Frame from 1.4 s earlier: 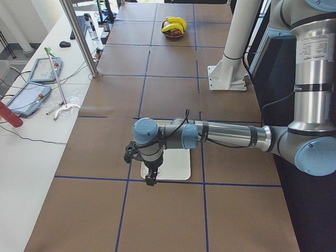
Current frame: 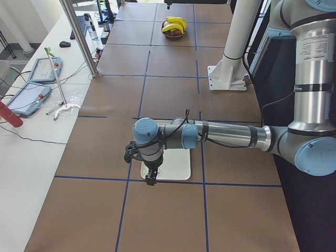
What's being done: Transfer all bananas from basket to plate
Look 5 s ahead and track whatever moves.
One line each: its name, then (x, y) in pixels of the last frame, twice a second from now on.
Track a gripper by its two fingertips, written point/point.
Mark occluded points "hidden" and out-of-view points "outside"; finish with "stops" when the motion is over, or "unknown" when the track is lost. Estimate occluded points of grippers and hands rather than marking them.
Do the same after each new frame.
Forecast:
yellow banana: (178, 22) (178, 22) (178, 22) (178, 22) (178, 21) (178, 21) (176, 19) (175, 15) (172, 14) (166, 24) (160, 33)
yellow banana: (173, 27) (173, 27) (173, 27) (173, 27) (173, 29) (172, 34) (171, 37) (171, 40) stops
robot's left gripper: (154, 182)/(160, 164) (154, 182)/(160, 164) (153, 180)/(160, 162) (153, 179)/(159, 161) (153, 180)/(159, 162) (153, 180)/(159, 162) (153, 179)/(159, 161) (153, 179)/(159, 161) (152, 178)/(159, 160) (141, 165)/(150, 149) (131, 141)/(140, 126)
robot's right gripper: (169, 9)/(171, 5) (173, 19)/(176, 15) (177, 22)/(180, 18) (180, 23)/(182, 19) (180, 24)/(182, 20) (181, 24)/(182, 21) (181, 21)/(182, 18) (179, 16)/(180, 14) (173, 14)/(175, 13) (165, 22)/(166, 20) (161, 34)/(161, 32)

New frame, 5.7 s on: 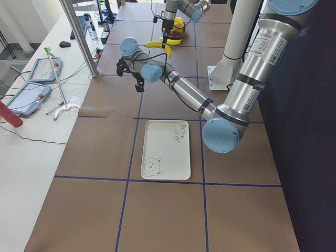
yellow banana: (160, 46) (161, 50) (162, 55) (162, 56) (162, 58) (162, 58) (162, 59) (159, 65) (154, 88) (160, 121) (163, 143)
robot's left gripper: (143, 91)/(146, 77) (147, 75)/(147, 62) (152, 67)/(151, 54) (155, 64)/(154, 52) (156, 63)/(155, 51) (156, 61)/(155, 54) (156, 60)/(155, 55) (154, 64)/(153, 59) (146, 90)/(144, 86) (152, 128)/(150, 123) (156, 149)/(155, 144)
robot's right gripper: (163, 49)/(163, 47) (163, 59)/(163, 57) (164, 61)/(164, 59) (165, 61)/(165, 60) (165, 61)/(165, 60) (165, 61)/(165, 60) (165, 61)/(165, 59) (162, 55)/(163, 53) (154, 47)/(157, 43) (149, 36)/(151, 31) (149, 28)/(150, 23)

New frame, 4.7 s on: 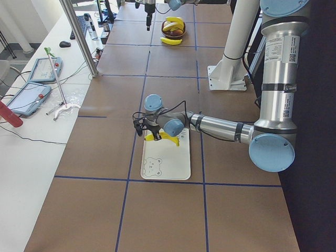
yellow banana: (163, 137) (163, 148) (162, 160) stops
robot's left gripper: (156, 139)/(154, 135) (156, 157)/(154, 152) (156, 163)/(154, 157) (154, 163)/(151, 150) (149, 146)/(146, 131) (145, 135)/(144, 120) (145, 135)/(144, 120) (145, 135)/(144, 120) (145, 134)/(144, 119) (145, 134)/(144, 119) (146, 127)/(145, 112)
robot's right gripper: (149, 31)/(150, 26) (149, 28)/(150, 22) (149, 27)/(150, 22) (149, 28)/(151, 23) (160, 35)/(161, 29) (171, 42)/(172, 35) (174, 44)/(175, 38) (175, 46)/(175, 40) (175, 46)/(175, 42) (173, 42)/(173, 39) (166, 41)/(167, 39)

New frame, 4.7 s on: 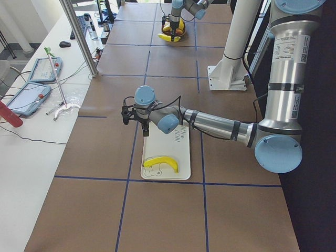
yellow banana: (169, 38) (167, 40) (166, 42) (166, 45) (168, 49) hidden hidden hidden hidden hidden (162, 56)
robot's left gripper: (145, 133)/(144, 118) (144, 118)/(143, 103) (144, 89)/(142, 74) (148, 71)/(148, 57) (155, 63)/(155, 50) (160, 61)/(162, 47) (161, 59)/(162, 46) (164, 59)/(165, 48) (165, 57)/(166, 51) stops
robot's right gripper: (170, 41)/(171, 38) (164, 40)/(165, 39) (167, 43)/(167, 43) (171, 48)/(171, 48) (173, 52)/(172, 52) (174, 53)/(173, 54) (175, 53)/(174, 54) (175, 53)/(174, 54) (175, 53)/(174, 54) (175, 53)/(174, 54) (172, 48)/(171, 50)

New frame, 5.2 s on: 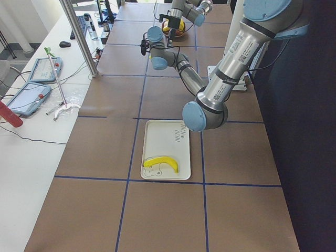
yellow banana: (162, 56) (150, 72) (148, 88) (151, 106) (155, 122) (158, 130) (162, 137) (164, 143) (163, 149) (163, 154) (163, 154)
robot's left gripper: (162, 60)/(162, 55) (149, 77)/(148, 71) (143, 92)/(142, 87) (142, 113)/(142, 107) (150, 127)/(151, 123) (159, 134)/(160, 131) (160, 142)/(161, 139) (156, 151)/(158, 148) (155, 156)/(157, 153) (153, 155)/(156, 149) (152, 142)/(156, 133)
robot's right gripper: (170, 47)/(168, 48) (159, 43)/(160, 41) (154, 38)/(156, 34) (152, 31)/(153, 26) (152, 27)/(153, 22) stops

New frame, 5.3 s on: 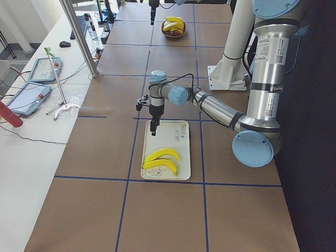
yellow banana: (174, 26) (174, 26) (174, 26) (174, 26) (174, 26) (174, 26) (173, 23) (172, 21) (168, 21) (161, 24) (155, 27)
robot's left gripper: (155, 130)/(158, 120) (153, 117)/(156, 104) (150, 100)/(152, 88) (151, 97)/(154, 86) (151, 97)/(154, 86) (151, 97)/(154, 86) (151, 98)/(154, 86) (151, 98)/(154, 87) (151, 97)/(154, 86) (152, 94)/(154, 83) (151, 84)/(152, 72)
robot's right gripper: (153, 24)/(153, 18) (158, 18)/(157, 12) (165, 19)/(163, 13) (171, 21)/(170, 16) (175, 26)/(174, 20) (177, 28)/(176, 22) (177, 29)/(177, 25) (177, 28)/(176, 25) (173, 20)/(172, 17) (162, 23)/(162, 21) (160, 32)/(160, 30)

